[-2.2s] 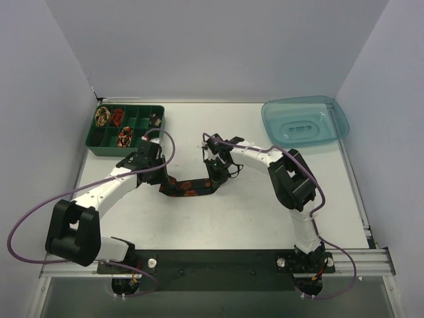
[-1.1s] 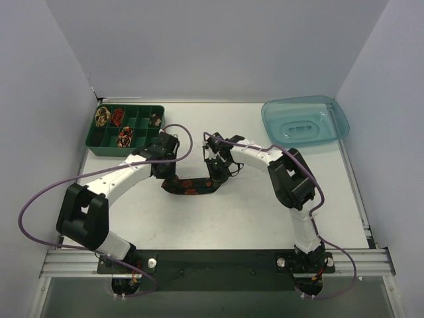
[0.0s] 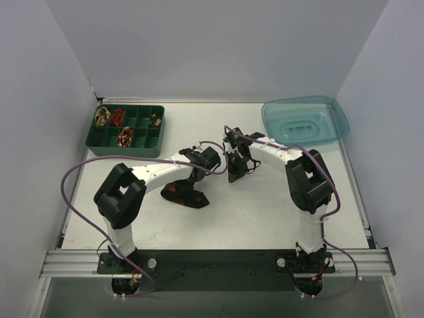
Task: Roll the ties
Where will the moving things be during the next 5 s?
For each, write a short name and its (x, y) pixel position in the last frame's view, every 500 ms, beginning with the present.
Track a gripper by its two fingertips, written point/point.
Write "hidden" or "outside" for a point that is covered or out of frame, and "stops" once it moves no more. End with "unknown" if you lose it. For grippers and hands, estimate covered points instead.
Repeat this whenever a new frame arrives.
dark tie with orange flowers: (185, 195) (188, 200) (185, 204) (186, 204) (186, 204) (184, 207) (184, 204) (183, 198) stops
left gripper: (182, 187)/(188, 187) (199, 189)/(205, 190) (184, 193)/(192, 196) (178, 205)/(181, 197) (176, 215)/(175, 201) (177, 217)/(174, 202) (179, 214)/(174, 200) (182, 208)/(175, 196) (182, 209)/(170, 193) (172, 204)/(162, 183) (163, 200)/(149, 182)
right gripper: (230, 183)/(233, 182) (230, 183)/(233, 182) (230, 183)/(233, 182) (203, 184)/(206, 183) (188, 190)/(191, 190) (182, 201)/(185, 200) (182, 201)/(185, 200) (183, 197)/(187, 196) (184, 194)/(187, 193) stops

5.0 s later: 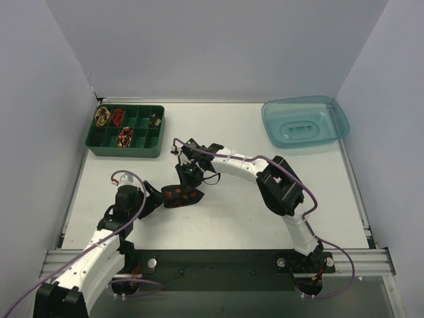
left gripper: (163, 200)/(148, 182) (172, 197)/(152, 184) (170, 198)/(149, 184) (168, 195)/(161, 185) (174, 197)/(173, 187) (182, 197)/(182, 188) (183, 197)/(182, 188) (182, 197)/(181, 188) (178, 198)/(179, 189) stops
right gripper: (184, 193)/(187, 192) (187, 197)/(191, 196) (188, 197)/(191, 197) (189, 197)/(192, 197) (189, 197)/(193, 197) (190, 197)/(193, 197) (190, 197)/(193, 197) (191, 197)/(194, 196) (193, 195)/(197, 195) (194, 195)/(197, 195) (197, 195)/(201, 194)

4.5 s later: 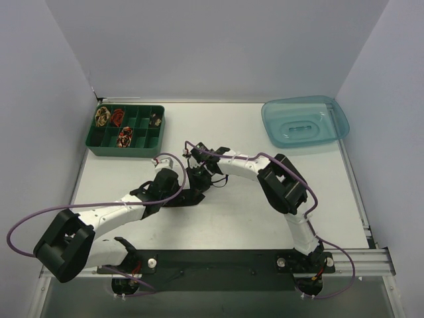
left gripper: (177, 198)/(178, 189) (177, 198)/(178, 189) (184, 195)/(188, 186) (173, 189)/(175, 178) (170, 193)/(154, 176) (171, 195)/(152, 180) (173, 196)/(154, 182) (174, 195)/(155, 182) (172, 193)/(160, 182) (172, 194)/(167, 183) (173, 196)/(171, 185)
right gripper: (194, 195)/(197, 195) (197, 195)/(201, 194) (200, 195)/(204, 195) (194, 190)/(197, 190) (183, 189)/(186, 188) (184, 193)/(187, 192) (188, 196)/(191, 196) (189, 197)/(193, 197) (190, 197)/(194, 197) (192, 197)/(195, 196) (196, 194)/(199, 194)

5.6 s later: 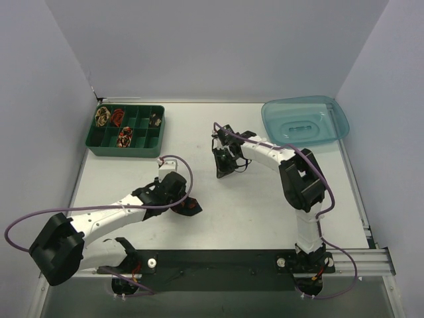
dark tie with orange flowers: (184, 203) (176, 196) (179, 195) (184, 195) (196, 196) (201, 196) (201, 196) (197, 198) (190, 200) stops
left gripper: (180, 203)/(183, 194) (174, 199)/(179, 190) (176, 200)/(181, 190) (181, 202)/(185, 190) (197, 202)/(200, 189) (204, 202)/(207, 190) (204, 202)/(207, 190) (196, 201)/(198, 189) (184, 199)/(186, 188) (176, 206)/(181, 196) (179, 207)/(186, 197)
right gripper: (217, 178)/(221, 178) (218, 180)/(221, 179) (220, 180)/(223, 179) (222, 180)/(226, 180) (225, 181)/(228, 180) (227, 180)/(230, 179) (227, 180)/(230, 179) (219, 181)/(226, 179) (208, 182)/(222, 179) (196, 189)/(212, 185) (194, 195)/(206, 192)

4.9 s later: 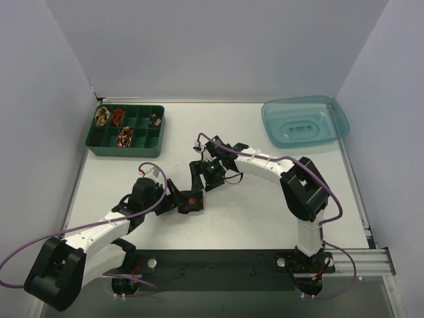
dark tie with orange flowers: (191, 201) (192, 201) (192, 201) (193, 199) (196, 198) (199, 196) (203, 195) (201, 169) (200, 160) stops
left gripper: (179, 207)/(185, 197) (183, 208)/(189, 198) (195, 206)/(193, 197) (195, 205)/(193, 195) (197, 203)/(195, 194) (199, 201)/(198, 193) (201, 200)/(201, 192) (201, 173)/(199, 168) (200, 164)/(199, 159) stops
right gripper: (193, 195)/(206, 191) (197, 197)/(205, 193) (197, 197)/(205, 193) (197, 197)/(204, 193) (198, 196)/(206, 194) (202, 188)/(212, 187) (206, 177)/(220, 177) (206, 162)/(213, 165) (201, 154)/(206, 158) stops

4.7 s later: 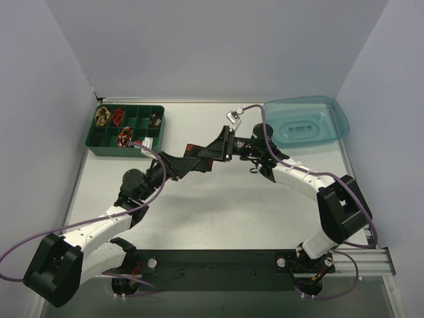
dark tie with orange flowers: (199, 158) (199, 160) (199, 160) (198, 159) (197, 159) (197, 159) (196, 158) (197, 155) (204, 157) (209, 159) (213, 151)
green compartment tray: (125, 131) (125, 131) (125, 131) (125, 131) (125, 131) (125, 131) (125, 131) (125, 131) (126, 131) (145, 137) (169, 145)
left gripper: (199, 162)/(198, 157) (199, 163)/(198, 158) (199, 163)/(198, 159) (198, 162)/(197, 158) (196, 162)/(195, 158) (192, 161)/(192, 157) (173, 156)/(175, 150) (146, 145)/(150, 137) (141, 141)/(145, 135) (160, 148)/(166, 143) (178, 147)/(184, 142)
right gripper: (198, 154)/(202, 158) (199, 154)/(203, 159) (198, 156)/(202, 160) (195, 157)/(199, 161) (196, 156)/(200, 160) (196, 156)/(200, 160) (195, 155)/(199, 158) (195, 152)/(199, 156) (202, 153)/(206, 157) (206, 155)/(210, 159) (210, 148)/(214, 152)

